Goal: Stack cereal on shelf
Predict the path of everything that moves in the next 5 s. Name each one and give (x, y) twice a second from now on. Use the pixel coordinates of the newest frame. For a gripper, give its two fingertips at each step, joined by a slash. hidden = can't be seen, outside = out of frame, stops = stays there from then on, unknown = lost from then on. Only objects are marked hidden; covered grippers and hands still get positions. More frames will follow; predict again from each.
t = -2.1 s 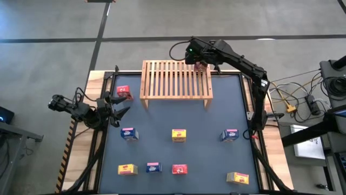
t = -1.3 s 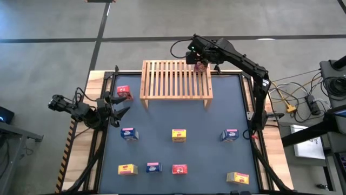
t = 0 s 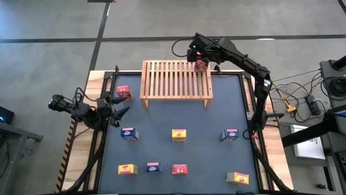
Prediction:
robot's right gripper: (197, 56)/(210, 56) (200, 54)/(213, 54) (203, 55)/(218, 55) (211, 65)/(225, 65) (215, 77)/(230, 73) (215, 87)/(230, 80) (217, 97)/(229, 90) (217, 108)/(227, 100) (216, 110)/(226, 101) (217, 118)/(226, 107) (208, 137)/(214, 123)

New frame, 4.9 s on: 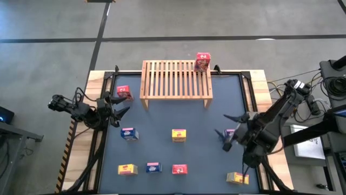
robot's left gripper: (127, 98)/(129, 107) (127, 98)/(129, 107) (127, 98)/(129, 107) (127, 98)/(129, 107) (127, 98)/(129, 106) (127, 110)/(122, 120) (154, 130)/(150, 142) (178, 150)/(174, 162) (184, 165)/(183, 177) (179, 163)/(178, 174) (179, 163)/(178, 174)
robot's right gripper: (213, 129)/(221, 116) (198, 148)/(198, 131) (193, 131)/(197, 117) (193, 136)/(195, 121) (194, 144)/(193, 128) (194, 143)/(193, 128) (196, 135)/(197, 119) (204, 129)/(206, 114) (209, 127)/(211, 113) stops

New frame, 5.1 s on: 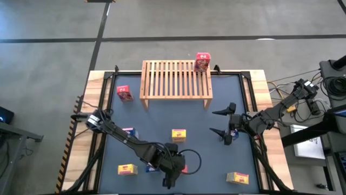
red cereal box: (180, 169) (180, 169) (180, 168) (184, 159) (191, 133) (195, 92) (198, 78) (199, 75) stops
robot's left gripper: (179, 164)/(179, 175) (178, 164)/(178, 175) (177, 165)/(177, 173) (181, 161)/(181, 168) (189, 124)/(188, 131) (192, 85)/(192, 91) (194, 71)/(194, 77) (195, 69)/(195, 75) (195, 69)/(195, 76) (198, 66)/(198, 74) (196, 65)/(196, 72)
robot's right gripper: (210, 128)/(212, 113) (210, 128)/(212, 113) (210, 128)/(212, 113) (211, 131)/(213, 116) (218, 131)/(220, 115) (217, 128)/(220, 113) stops

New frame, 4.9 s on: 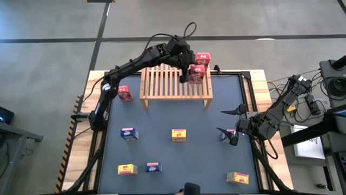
robot's left gripper: (197, 65)/(197, 72) (192, 60)/(192, 67) (188, 62)/(187, 68) (182, 64)/(182, 70) (185, 69)/(185, 75) (195, 71)/(195, 79) (197, 73)/(197, 79) (201, 72)/(201, 78) (201, 73)/(201, 78) (200, 74)/(201, 79) (200, 74)/(201, 81)

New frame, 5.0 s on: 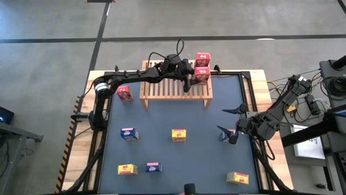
robot's left gripper: (200, 74)/(201, 81) (193, 73)/(194, 82) (161, 71)/(165, 80) (141, 79)/(145, 87) (127, 84)/(131, 90) (122, 84)/(125, 91) (123, 84)/(126, 92) (119, 86)/(122, 94) (138, 99)/(140, 107) (152, 112)/(152, 122) (147, 107)/(147, 117)
robot's right gripper: (217, 125)/(221, 111) (217, 125)/(221, 111) (217, 125)/(221, 111) (217, 125)/(221, 111) (216, 122)/(221, 108) (215, 121)/(221, 107) (215, 121)/(221, 107) (215, 121)/(221, 107) (215, 121)/(221, 107) (214, 124)/(219, 110) (200, 130)/(204, 117)

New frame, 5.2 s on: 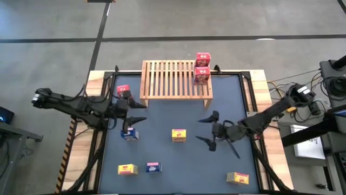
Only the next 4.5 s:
yellow cereal box: (179, 135) (179, 135) (179, 135) (179, 135) (181, 129) (183, 124) (183, 121) (183, 121) (183, 121) (183, 116)
robot's left gripper: (147, 107)/(147, 117) (150, 109)/(150, 119) (150, 109)/(151, 118) (153, 109)/(153, 119) (157, 112)/(158, 121) (167, 110)/(167, 122) (179, 114)/(179, 127) (184, 115)/(183, 125) (183, 116)/(183, 123) (183, 113)/(183, 120)
robot's right gripper: (195, 136)/(197, 122) (185, 138)/(186, 124) (183, 138)/(183, 128) (183, 135)/(183, 130) (184, 132)/(184, 127) (189, 124)/(189, 118) (189, 123)/(189, 117) (189, 123)/(189, 117) (189, 124)/(189, 117) (194, 126)/(194, 115)

